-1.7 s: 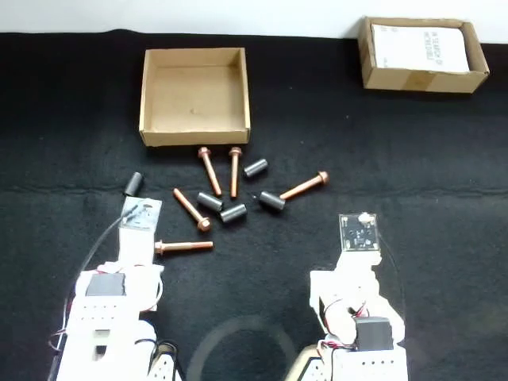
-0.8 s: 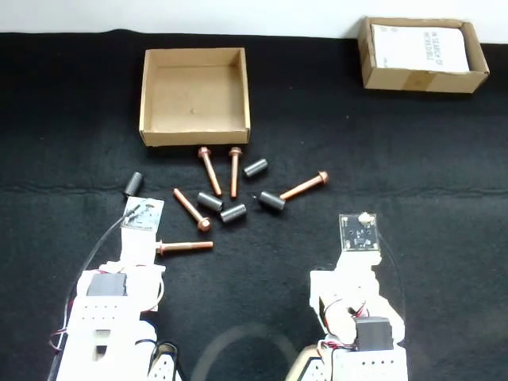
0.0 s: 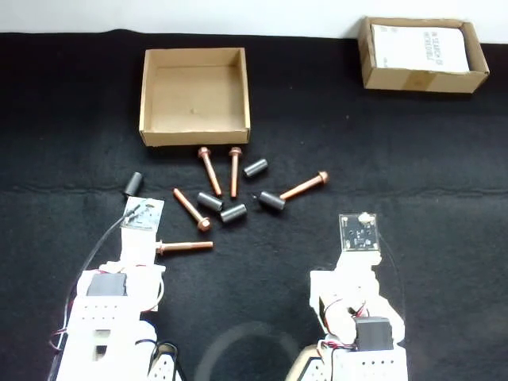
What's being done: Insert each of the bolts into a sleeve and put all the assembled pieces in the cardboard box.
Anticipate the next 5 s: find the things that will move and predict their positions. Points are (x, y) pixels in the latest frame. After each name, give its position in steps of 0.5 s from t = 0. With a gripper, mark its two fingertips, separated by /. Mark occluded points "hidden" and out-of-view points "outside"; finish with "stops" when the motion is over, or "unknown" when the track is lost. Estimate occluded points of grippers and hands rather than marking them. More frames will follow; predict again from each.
left gripper: (143, 268)/(151, 269) (143, 268)/(151, 269) (143, 268)/(151, 269) (143, 268)/(151, 269) (149, 270)/(157, 271) (148, 262)/(156, 264) (146, 254)/(155, 256) (151, 246)/(160, 248) (161, 238)/(170, 240) (171, 230)/(180, 232) (144, 223)/(154, 223)

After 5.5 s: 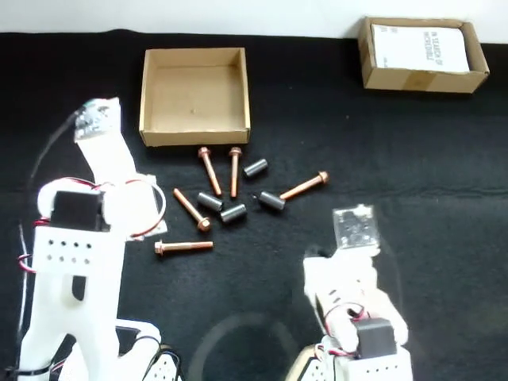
copper flange bolt: (306, 185) (306, 185) (306, 185) hidden hidden hidden hidden hidden (307, 186) (311, 187) (315, 189)
left gripper: (133, 217)/(144, 214) (136, 240)/(148, 240) (133, 214)/(151, 207) (130, 201)/(151, 190) (128, 196)/(148, 185) stops
right gripper: (310, 252)/(321, 250) (376, 205)/(399, 202) (352, 201)/(379, 199) (279, 198)/(302, 190) (269, 204)/(290, 192) (263, 207)/(281, 194) (265, 207)/(280, 194) (266, 207)/(279, 194) (282, 193)/(294, 183) (322, 160)/(336, 153) (361, 127)/(378, 123)

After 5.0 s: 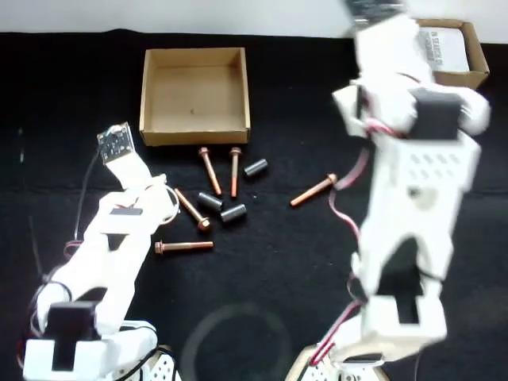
dark metal sleeve: hidden hidden (490, 277) hidden hidden hidden hidden hidden hidden hidden (413, 217)
copper flange bolt: (315, 189) (315, 189) (315, 189) (315, 189) (315, 189) (315, 189) (316, 189) (317, 189) (317, 184) (273, 112) (207, 87)
left gripper: (128, 193)/(148, 183) (130, 188)/(153, 183) (137, 177)/(160, 180) (208, 177)/(229, 187) (279, 172)/(297, 187) (301, 175)/(316, 191) (310, 180)/(322, 194) (313, 182)/(322, 192) (314, 180)/(319, 187) (269, 105)/(281, 112) (202, 80)/(220, 88)
right gripper: (361, 127)/(378, 123) outside (482, 256)/(506, 275) outside outside outside outside outside outside outside (403, 205)/(426, 213)

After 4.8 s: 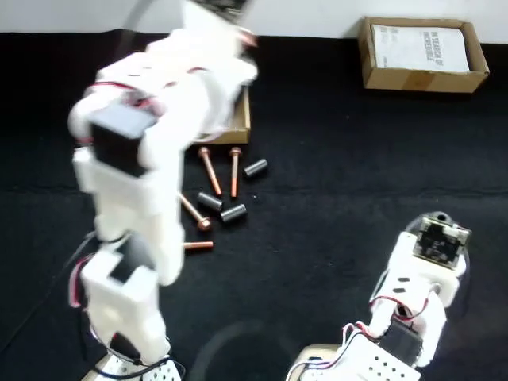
dark metal sleeve: (437, 225) (377, 204) (337, 197) (279, 218) (275, 222) (275, 222) (275, 222) (275, 222) (275, 222) (284, 219) (286, 218)
copper flange bolt: (240, 57) (158, 133) (154, 191) (180, 194) (219, 183) (237, 171) (254, 167) (268, 163) (270, 165) (266, 161) (255, 187)
left gripper: (236, 49)/(253, 58) (151, 125)/(171, 134) (149, 182)/(166, 189) (176, 184)/(191, 191) (216, 174)/(230, 180) (230, 164)/(244, 167) (249, 159)/(262, 161) (264, 155)/(276, 158) (265, 156)/(278, 160) (262, 152)/(275, 157) (252, 175)/(266, 183)
right gripper: (429, 214)/(452, 223) (365, 190)/(387, 197) (323, 184)/(346, 187) (267, 213)/(287, 207) (264, 217)/(283, 211) (264, 217)/(283, 211) (264, 217)/(283, 211) (264, 217)/(283, 211) (264, 217)/(284, 211) (272, 212)/(292, 208) (274, 211)/(294, 208)

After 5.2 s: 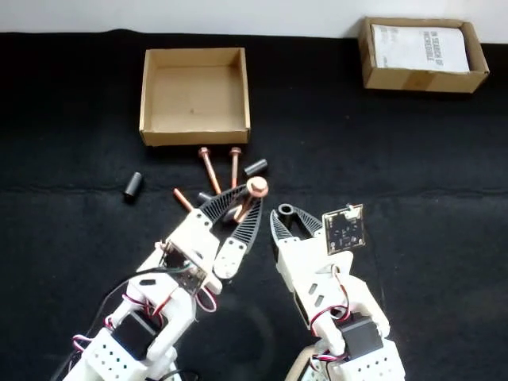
copper flange bolt: (249, 201) (265, 201) (283, 184) (291, 182) (291, 184) (285, 193) (282, 209) (286, 221) (293, 219) stops
left gripper: (248, 187)/(261, 196) (261, 188)/(275, 198) (277, 172)/(290, 180) (288, 168)/(300, 176) (287, 170)/(300, 178) (280, 179)/(294, 187) (275, 190)/(294, 199) (272, 198)/(297, 209) (227, 208)/(248, 216) (129, 221)/(141, 218) (119, 249)/(127, 251)

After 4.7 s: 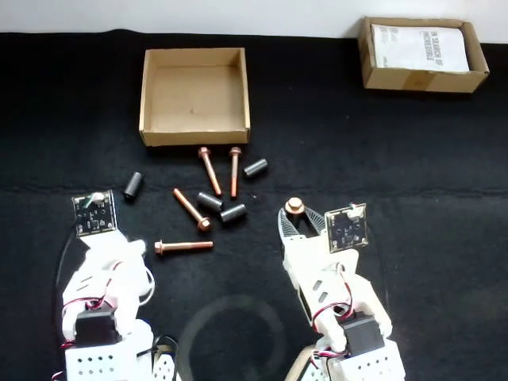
dark metal sleeve: (294, 217) (294, 217) (294, 217) (294, 217) (300, 217) (302, 195) hidden hidden hidden hidden hidden
copper flange bolt: (294, 218) (294, 218) (294, 218) (294, 218) (300, 217) (302, 197) (279, 129) hidden hidden hidden (211, 111)
left gripper: (118, 234)/(127, 232) (120, 259)/(127, 264) (119, 264)/(125, 270) (119, 261)/(128, 264) (119, 254)/(128, 252) stops
right gripper: (283, 210)/(302, 206) (283, 210)/(302, 206) (283, 210)/(302, 206) (283, 210)/(302, 206) (287, 208)/(309, 206) (288, 187)/(310, 185) (269, 123)/(286, 119) (226, 102)/(237, 92) (217, 112)/(223, 101) (213, 119)/(219, 103) (213, 126)/(225, 108)

